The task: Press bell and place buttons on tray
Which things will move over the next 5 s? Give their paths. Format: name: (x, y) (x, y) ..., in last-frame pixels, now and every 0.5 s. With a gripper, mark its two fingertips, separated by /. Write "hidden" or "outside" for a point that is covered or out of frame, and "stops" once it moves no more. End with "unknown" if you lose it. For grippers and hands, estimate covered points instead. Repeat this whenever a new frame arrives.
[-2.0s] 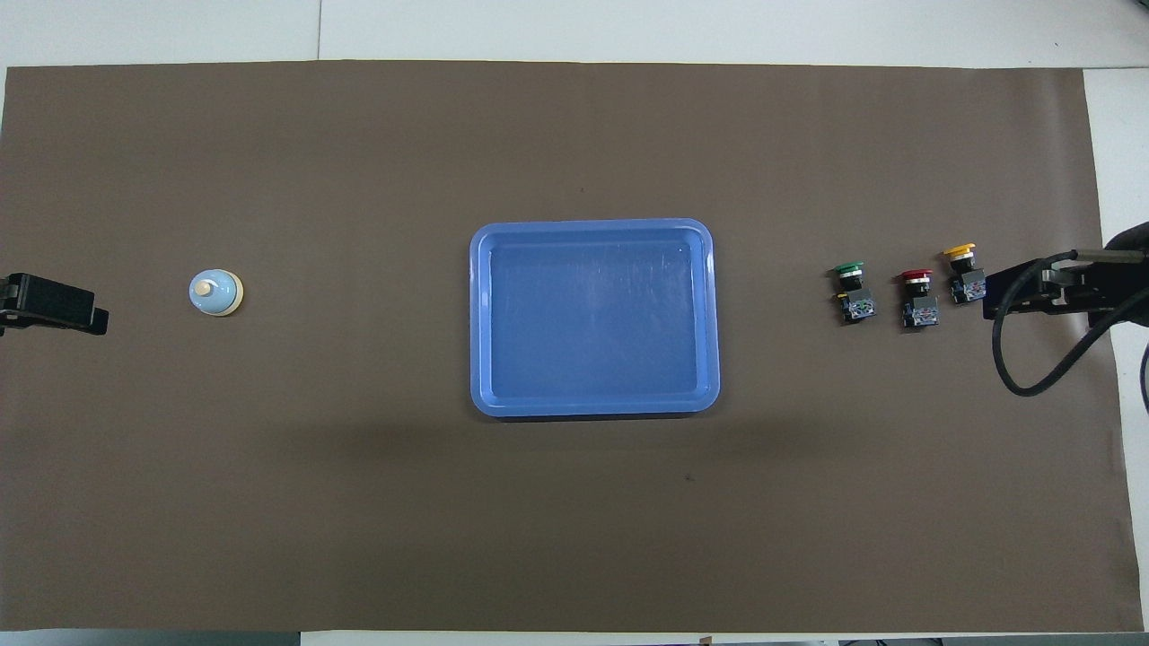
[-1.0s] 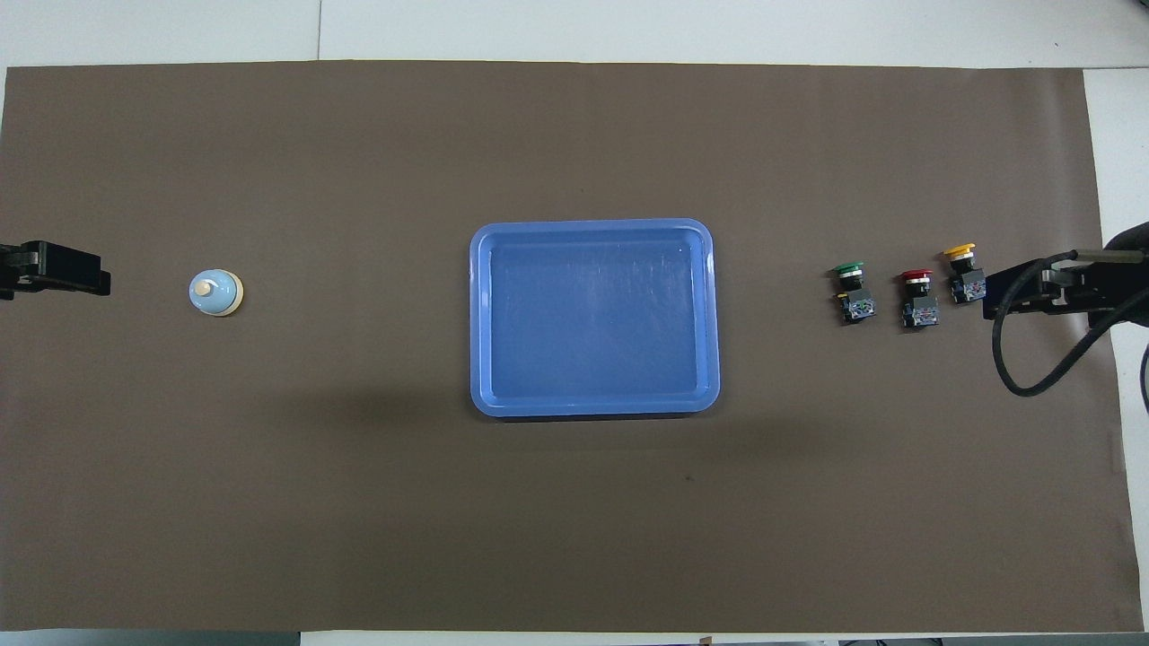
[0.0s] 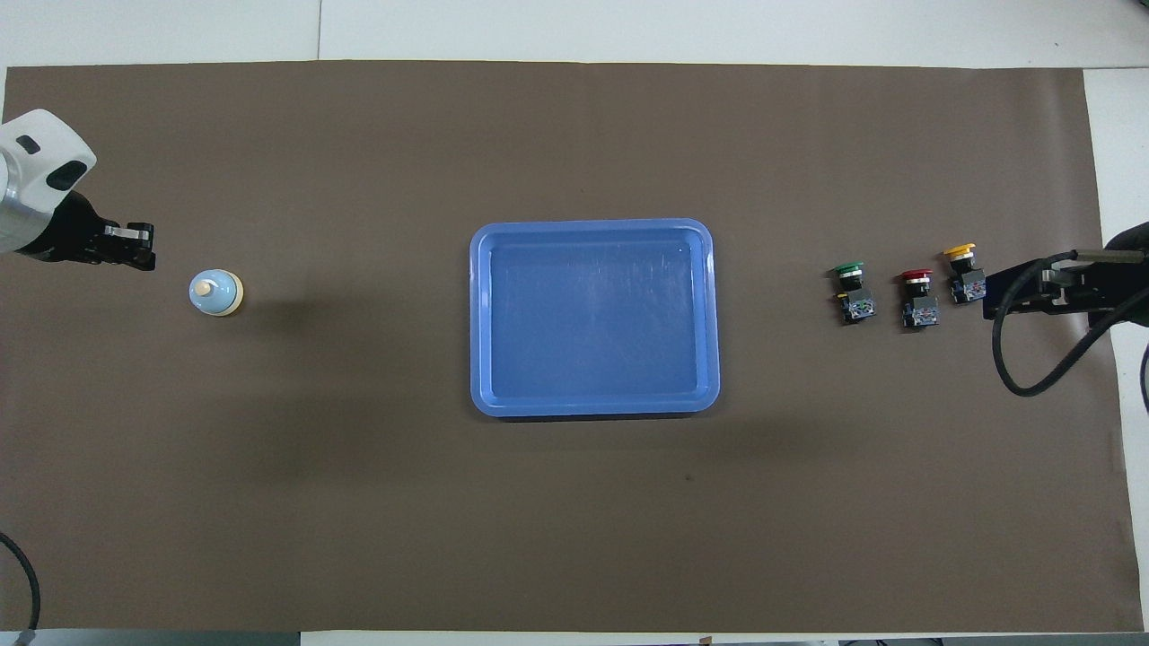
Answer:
robot's left gripper: (151, 261)/(150, 261) (165, 269)/(164, 269) (176, 263)/(175, 264) (193, 267)/(192, 267) (197, 271)/(196, 271) (148, 239)/(148, 239) (44, 263)/(43, 263) (78, 281)/(35, 280) (91, 279)/outside stops
robot's right gripper: (1092, 315)/(992, 308) (1092, 315)/(992, 308) (1092, 315)/(992, 308) (1092, 315)/(992, 308) (1092, 315)/(992, 308) (1092, 315)/(992, 308) (1092, 315)/(992, 308) (1092, 315)/(992, 308) (1092, 315)/(992, 308) (1093, 315)/(992, 308) (1132, 329)/(1031, 315)

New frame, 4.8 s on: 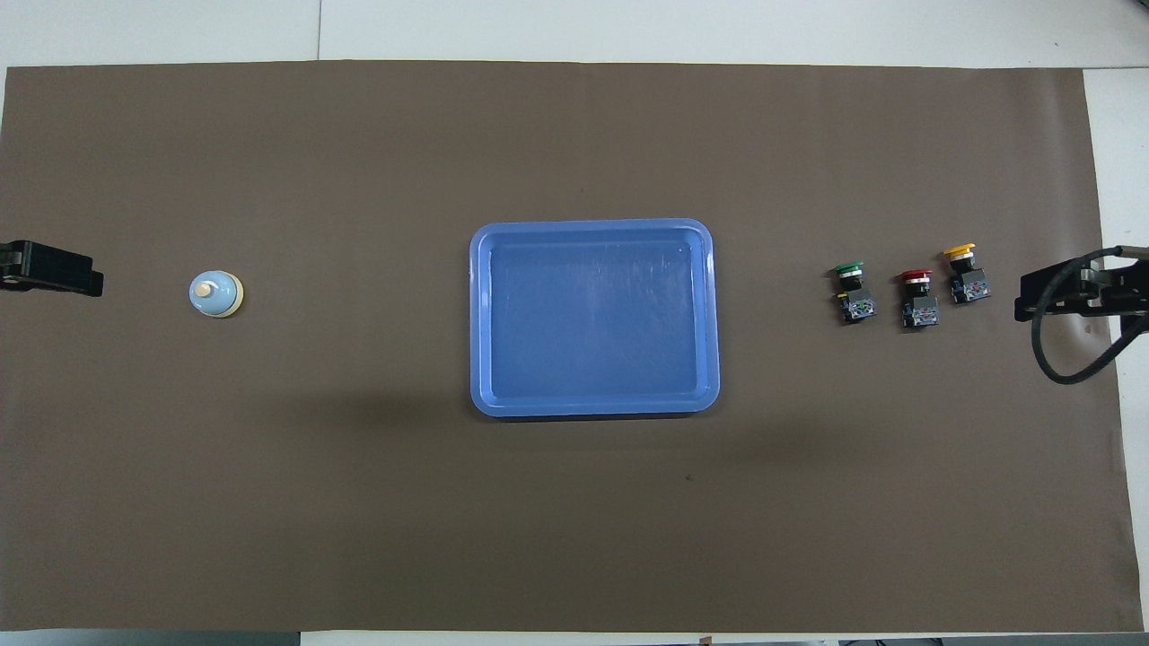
yellow push button: (964, 273) (964, 273) (964, 273) hidden (964, 273) (964, 273) (961, 273) (947, 260) (784, 275) (669, 296) (650, 307)
robot's right gripper: (1126, 324)/(1025, 311) (1116, 305)/(1018, 297) (1041, 271)/(965, 278) (993, 251)/(928, 267) (1008, 247)/(949, 271) (996, 256)/(942, 277) (979, 263)/(955, 272) (941, 242)/(914, 250) (737, 271)/(706, 271) (693, 296)/(647, 292) (800, 246)/(731, 249)

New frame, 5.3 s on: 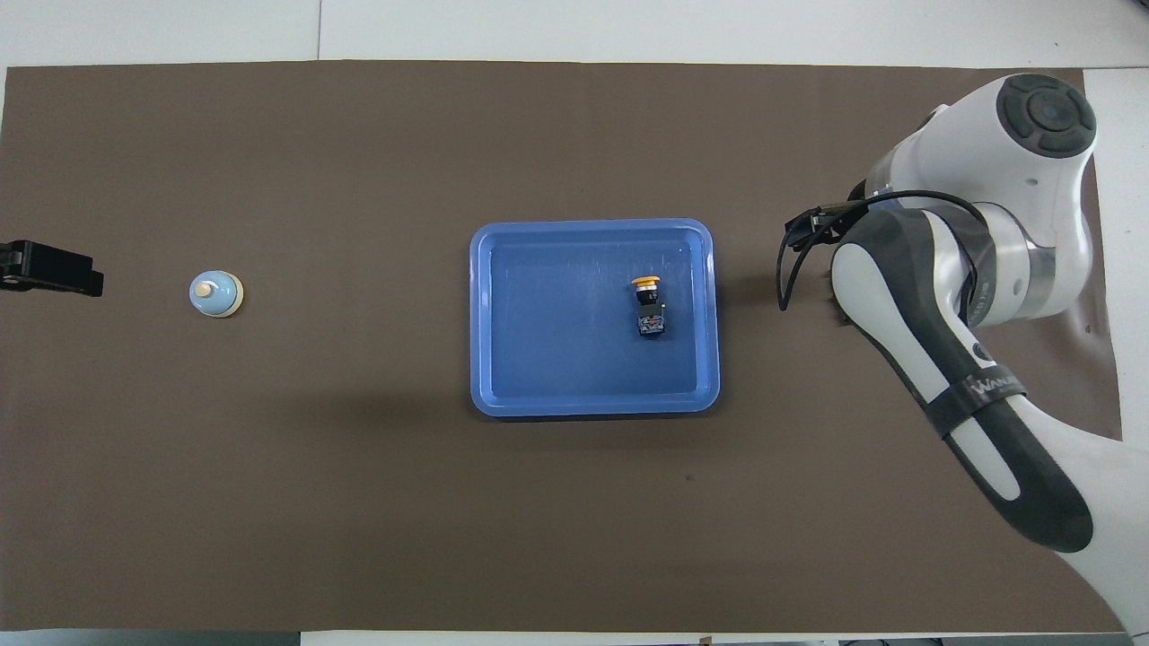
red push button: hidden hidden (917, 298) (914, 298) (841, 285) (643, 316) (618, 319) (602, 316) stops
robot's right gripper: (868, 236)/(800, 243) (940, 255)/(876, 263) (957, 280)/(898, 288) (929, 294)/(901, 299) (861, 266)/(831, 272) (672, 315)/(639, 316) (618, 319)/(587, 319) (618, 313)/(589, 312) (619, 316)/(589, 315) (710, 275)/(642, 280) (866, 243)/(802, 259)

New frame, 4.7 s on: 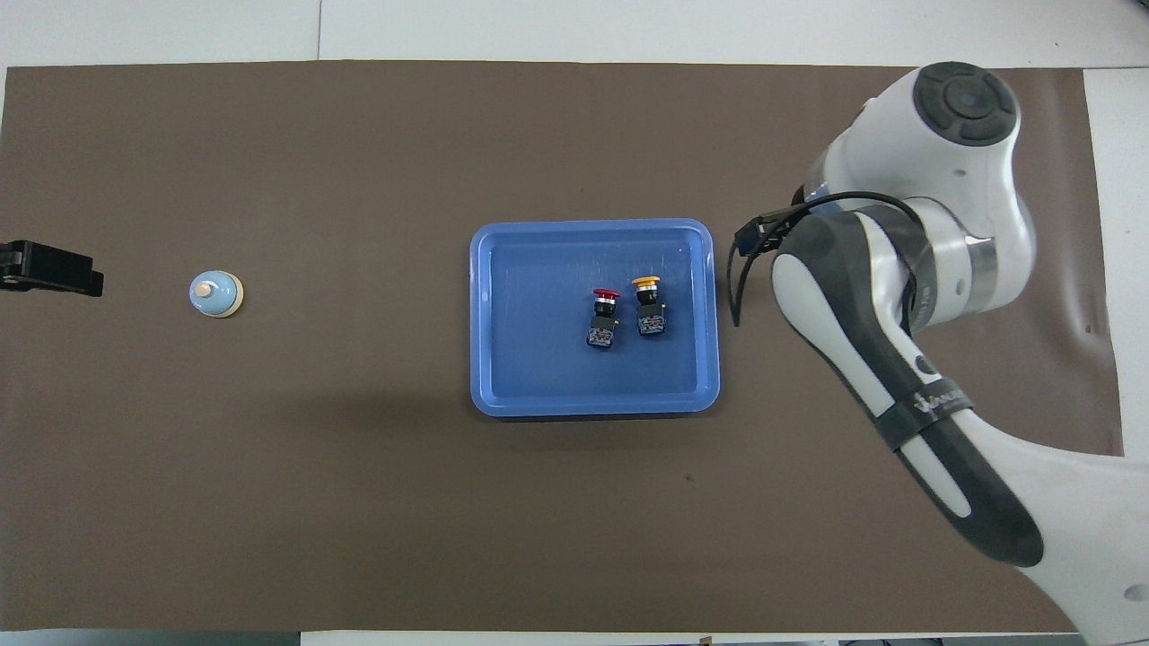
green push button: hidden (853, 293) (853, 293) (851, 293) (822, 281) (768, 269) hidden hidden hidden hidden hidden
robot's right gripper: (822, 236)/(754, 250) (877, 257)/(815, 268) (898, 285)/(836, 285) (883, 302)/(825, 300) (864, 301)/(838, 304) (780, 280)/(751, 284) (586, 334)/(556, 335) (555, 327)/(526, 327) (567, 332)/(540, 332) (580, 333)/(541, 333) (619, 283)/(546, 287)

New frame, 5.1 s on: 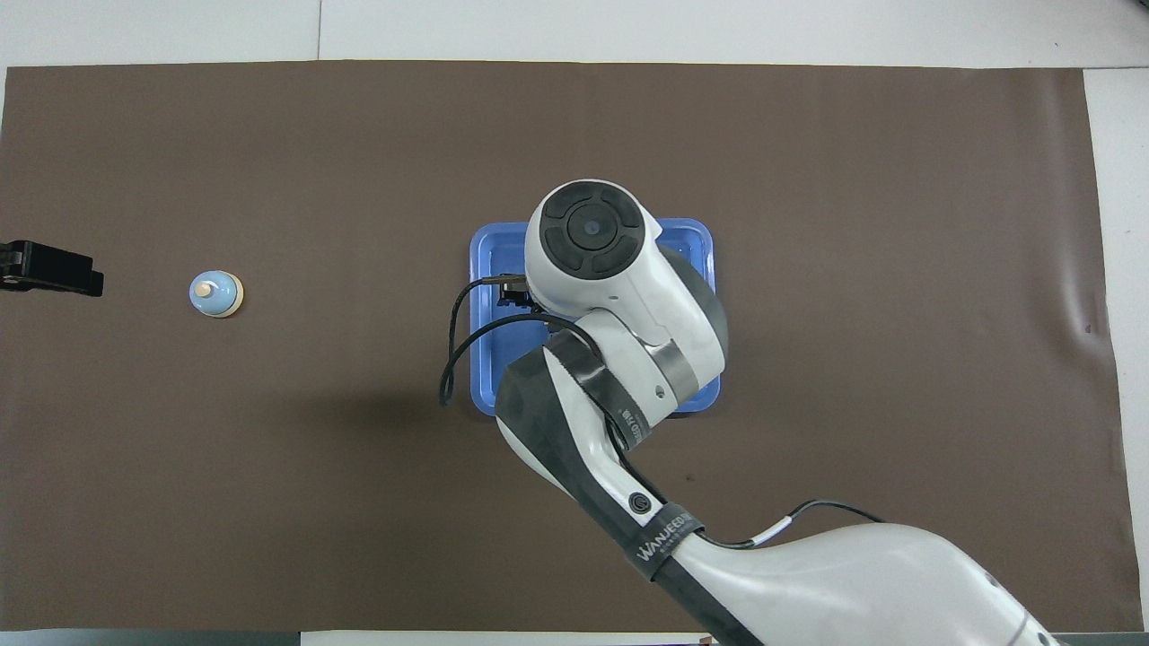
robot's left gripper: (91, 279)/outside (91, 279)/outside (91, 279)/outside (91, 279)/outside (91, 279)/outside (92, 279)/outside (134, 249)/(48, 242) (93, 234)/(91, 234) (150, 218)/(149, 218) (171, 239)/(170, 239) (188, 265)/(187, 265)
robot's right gripper: (671, 262)/(593, 272) (949, 248)/(855, 268) (1046, 281)/(952, 285) stops

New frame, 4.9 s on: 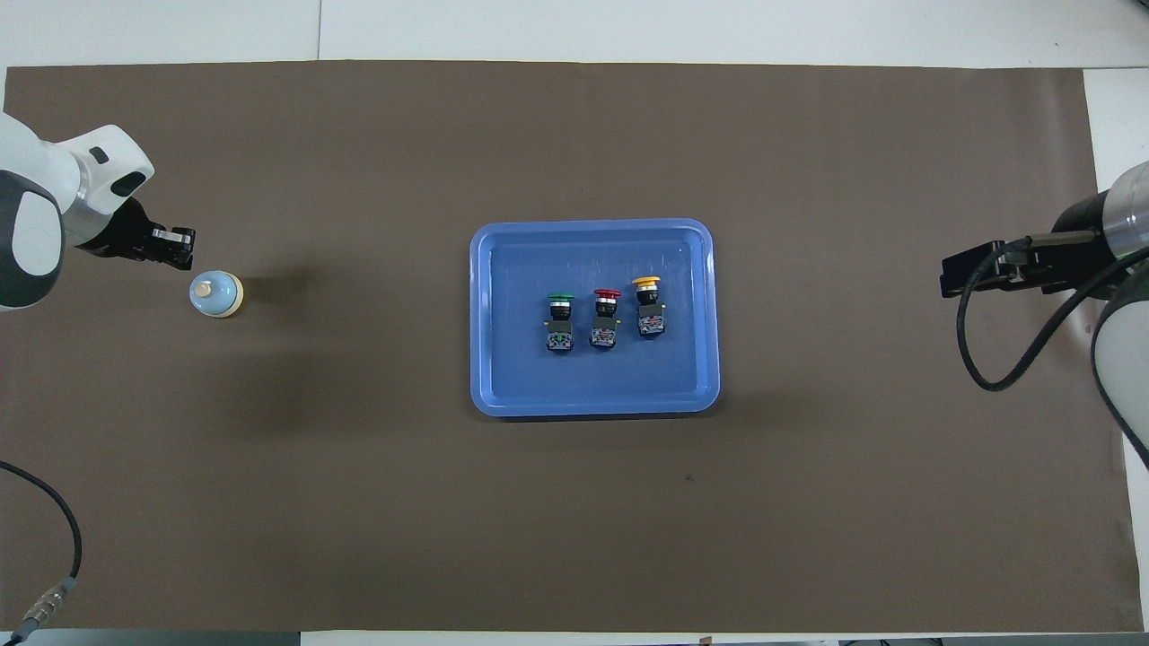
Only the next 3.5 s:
robot's left gripper: (185, 260)/(185, 260) (193, 274)/(193, 274) (200, 282)/(200, 282) (189, 276)/(189, 276) (100, 253)/(99, 253) (88, 276)/(85, 277) (120, 277)/(43, 280) (126, 280)/(33, 282)

